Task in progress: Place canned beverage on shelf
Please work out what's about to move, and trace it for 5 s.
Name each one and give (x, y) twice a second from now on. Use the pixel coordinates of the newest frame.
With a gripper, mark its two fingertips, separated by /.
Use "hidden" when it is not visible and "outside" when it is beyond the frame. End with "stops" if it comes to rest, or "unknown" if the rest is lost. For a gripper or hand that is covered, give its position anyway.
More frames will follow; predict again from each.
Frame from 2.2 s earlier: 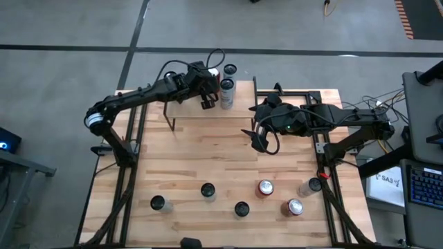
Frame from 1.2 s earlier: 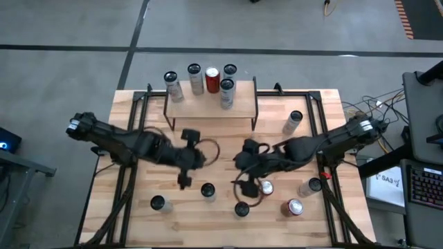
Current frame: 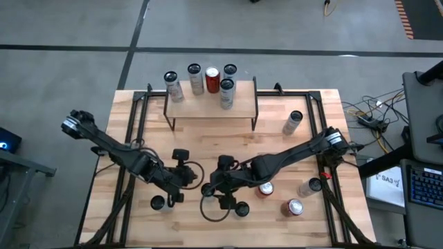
slim silver can with black lid: (208, 192) (208, 192) (208, 191) (213, 163) (221, 125) (226, 108) (226, 107) (226, 104) stops
robot's left gripper: (197, 177)/(197, 177) (199, 184)/(199, 184) (200, 185)/(200, 185) (201, 170)/(201, 170) (208, 138)/(208, 138) (217, 115)/(217, 115) (218, 114)/(218, 114) (220, 113)/(220, 113) stops
robot's right gripper: (214, 195)/(213, 176) (210, 202)/(209, 183) (206, 197)/(206, 184) (211, 177)/(211, 163) (219, 121)/(221, 109) (224, 106)/(227, 95) (221, 107)/(225, 96) (222, 104)/(227, 94) (222, 105)/(228, 93) (222, 103)/(228, 90) (224, 97)/(231, 84)

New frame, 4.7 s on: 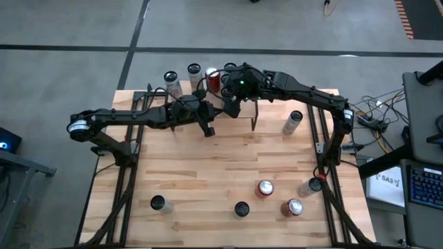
robot's left gripper: (222, 111)/(222, 111) (219, 110)/(219, 110) (217, 103)/(217, 103) (216, 97)/(216, 97) (216, 95)/(216, 95) (220, 96)/(220, 96) stops
robot's right gripper: (223, 100)/(230, 87) (228, 96)/(234, 83) (237, 100)/(238, 99) (237, 104)/(237, 104) (234, 103)/(234, 102) (234, 102)/(234, 102) (234, 102)/(234, 102) (237, 97)/(237, 97) (239, 98)/(239, 98) (236, 99)/(236, 98) (240, 98)/(240, 98)

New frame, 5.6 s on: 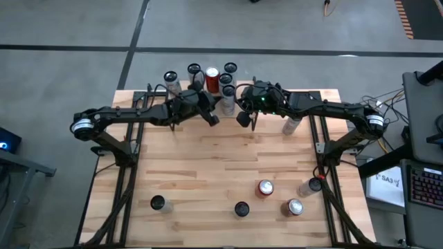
robot's left gripper: (221, 98)/(221, 98) (221, 99)/(221, 99) (216, 91)/(216, 91) (220, 90)/(220, 90) (222, 91)/(222, 91) (220, 90)/(220, 90) (213, 103)/(213, 103) (208, 131)/(208, 131) (215, 143)/(215, 143) stops
robot's right gripper: (235, 101)/(235, 101) (237, 98)/(237, 98) (237, 98)/(237, 98) (239, 96)/(239, 96) (239, 95)/(239, 95) (240, 95)/(240, 95) (238, 111)/(238, 111) (238, 157)/(238, 157) (271, 179)/(271, 179) (300, 205)/(300, 204) (294, 212)/(303, 203)

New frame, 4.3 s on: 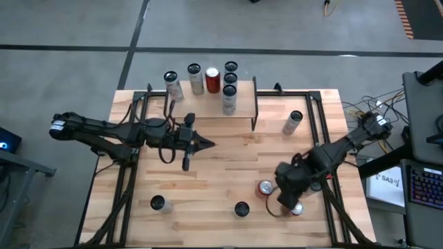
red soda can: (291, 207) (291, 207) (291, 207) hidden hidden (291, 181) (257, 137) (237, 127) (238, 127) (238, 127) (230, 126)
robot's left gripper: (215, 144)/(215, 144) (215, 143)/(215, 143) (215, 143)/(215, 143) (215, 143)/(215, 143) (215, 142)/(215, 142) (211, 125)/(211, 125) (219, 126)/(219, 129) (228, 120)/(232, 137) (233, 120)/(238, 138) (232, 116)/(239, 132) (231, 118)/(237, 131)
robot's right gripper: (292, 197)/(293, 197) (298, 210)/(303, 205) (291, 216)/(303, 203) (290, 218)/(298, 203) (295, 215)/(302, 203) (295, 183)/(304, 174) (260, 142)/(268, 135) (240, 130)/(248, 125) (238, 130)/(246, 125) stops

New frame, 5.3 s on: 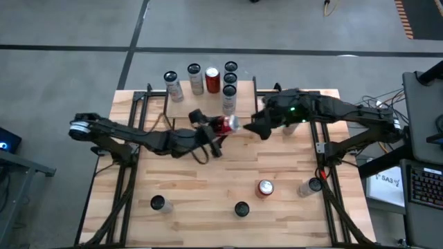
red soda can: (226, 125) (207, 113) (209, 106) (209, 103) (208, 101) (208, 100) (207, 101) stops
robot's left gripper: (222, 116)/(229, 130) (207, 107)/(216, 117) (208, 101)/(217, 109) (206, 97)/(216, 105) (205, 96)/(216, 103) (205, 95)/(215, 103) (205, 96)/(216, 103) (204, 95)/(216, 103) (201, 90)/(213, 98) (202, 85)/(215, 94) (194, 92)/(207, 104)

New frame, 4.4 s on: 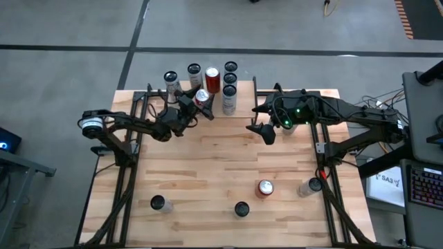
red soda can: (204, 102) (204, 102) (205, 102) (208, 101) (214, 99) (214, 97) (215, 95) (215, 93) stops
robot's left gripper: (201, 85)/(214, 93) (192, 86)/(207, 96) (194, 114)/(195, 115) (200, 104)/(200, 104) (201, 99)/(201, 99) (210, 109)/(210, 109) (207, 99)/(207, 99) (215, 103)/(215, 103) (209, 101)/(209, 101) (213, 116)/(213, 116) (209, 116)/(209, 116)
robot's right gripper: (246, 127)/(251, 112) (246, 127)/(251, 112) (246, 128)/(251, 112) (246, 128)/(251, 112) (247, 128)/(252, 112) (247, 128)/(252, 112) (247, 128)/(252, 112) (247, 129)/(252, 113) (247, 130)/(253, 114) (280, 119)/(296, 112) (287, 114)/(303, 107)

